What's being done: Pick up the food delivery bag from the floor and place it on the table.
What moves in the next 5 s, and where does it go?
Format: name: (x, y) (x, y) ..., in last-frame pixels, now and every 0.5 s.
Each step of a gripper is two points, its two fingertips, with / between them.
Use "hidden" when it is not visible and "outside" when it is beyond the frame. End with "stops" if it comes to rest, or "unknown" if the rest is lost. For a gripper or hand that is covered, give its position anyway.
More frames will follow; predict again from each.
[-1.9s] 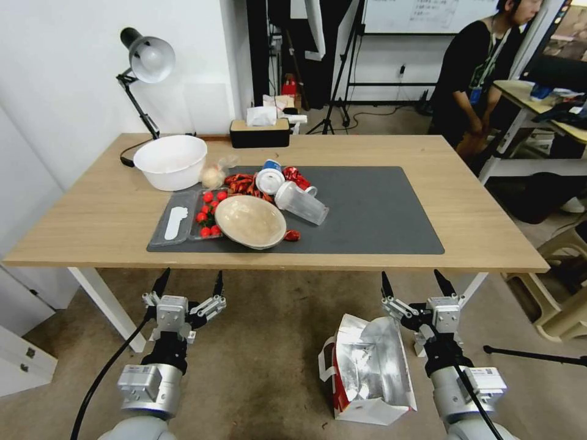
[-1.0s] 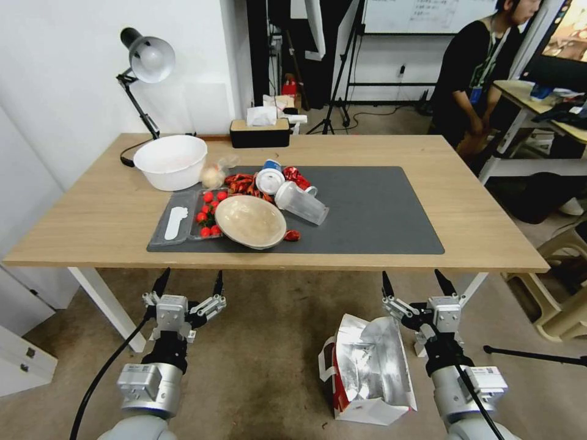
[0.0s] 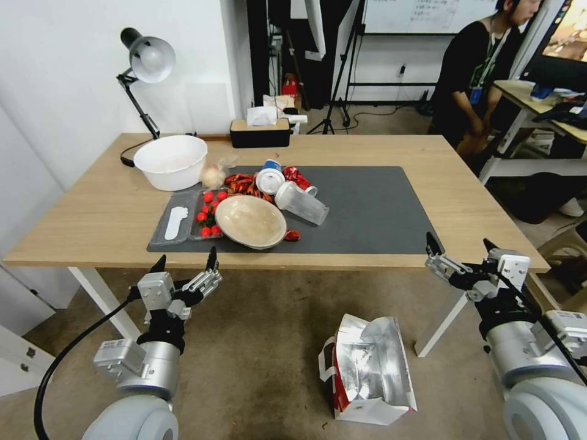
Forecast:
red and white delivery bag: (370, 370) (371, 369) (372, 368) (373, 367) (375, 364) (377, 361) (379, 359) (380, 357) (382, 355) (384, 352) (387, 349)

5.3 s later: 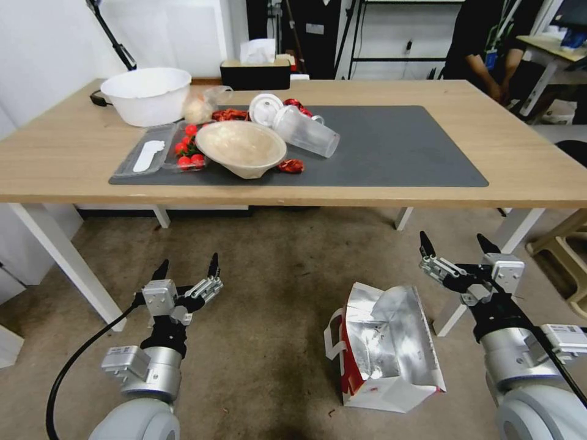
red and white delivery bag: (388, 347) (390, 345) (392, 343) (395, 340) (397, 337) (400, 334) (402, 331) (404, 328) stops
robot's right gripper: (479, 235)/(424, 233) (478, 235)/(423, 233) (478, 236)/(423, 233) (477, 236)/(423, 234) (478, 236)/(423, 234) (477, 237)/(422, 234) (476, 237)/(422, 234) (476, 236)/(422, 234) (476, 237)/(421, 234) (490, 254)/(438, 253) (474, 265)/(430, 263)

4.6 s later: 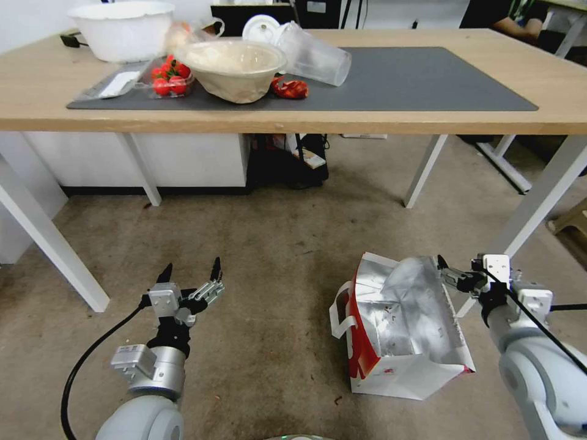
red and white delivery bag: (405, 326) (405, 326) (405, 326) (404, 326) (400, 326) (394, 339) (385, 341) (408, 353) (406, 356) (404, 359) (403, 361)
robot's right gripper: (491, 258)/(440, 256) (467, 267)/(425, 266) (450, 273)/(416, 273) (436, 277)/(422, 277) (428, 280)/(427, 280) (402, 261)/(401, 261) (368, 252)/(368, 252) (377, 246)/(377, 246) (375, 258)/(375, 258) (373, 261)/(373, 261) (370, 262)/(370, 262)

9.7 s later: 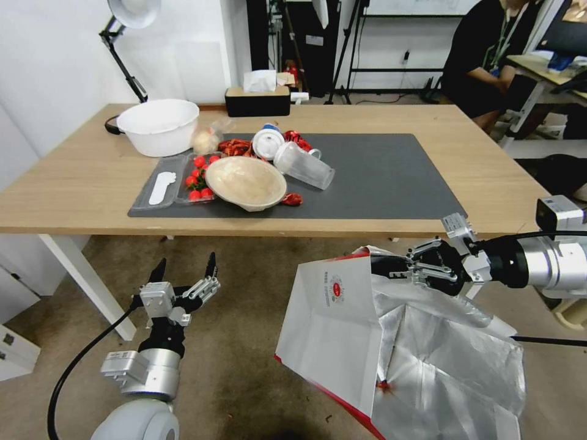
red and white delivery bag: (402, 364) (402, 364) (402, 364) (402, 364) (402, 363) (402, 363) (397, 357) (388, 332) (396, 251) (420, 180) (424, 175)
robot's right gripper: (369, 270)/(369, 270) (369, 269)/(369, 269) (370, 269)/(370, 270) (369, 270)/(369, 270) (369, 269)/(369, 269) (369, 268)/(369, 269) (369, 269)/(369, 269) (367, 237)/(367, 238) (419, 113)/(419, 113) (457, 74)/(457, 74) (475, 89)/(474, 89)

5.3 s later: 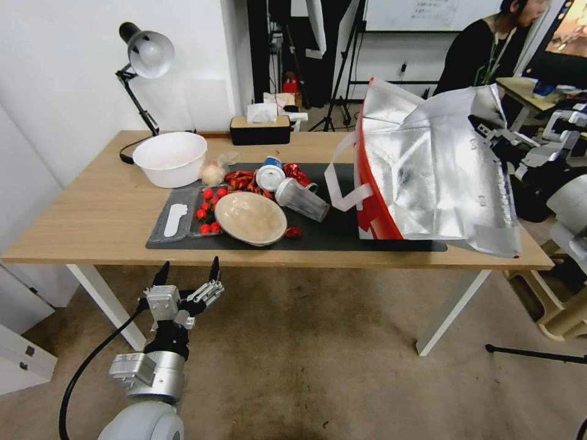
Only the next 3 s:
red and white delivery bag: (429, 169) (428, 166) (419, 164) (412, 161) stops
robot's right gripper: (474, 114)/(474, 114) (481, 119)/(480, 119) (514, 99)/(491, 92) (466, 100)/(439, 111) (418, 188)/(380, 218) (458, 241)/(408, 250) (455, 262)/(406, 266)

